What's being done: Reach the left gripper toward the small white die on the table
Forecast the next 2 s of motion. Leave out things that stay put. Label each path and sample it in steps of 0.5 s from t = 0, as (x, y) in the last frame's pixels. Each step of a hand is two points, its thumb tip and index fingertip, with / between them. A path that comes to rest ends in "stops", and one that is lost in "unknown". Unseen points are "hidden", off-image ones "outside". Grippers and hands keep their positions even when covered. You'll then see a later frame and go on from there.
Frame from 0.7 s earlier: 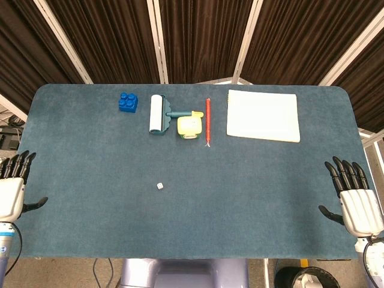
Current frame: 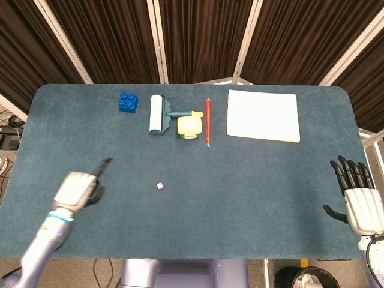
left robot hand: (103, 188)/(112, 158) (138, 201)/(151, 179) (145, 204)/(158, 182) (147, 206)/(160, 183) (137, 196)/(148, 175)

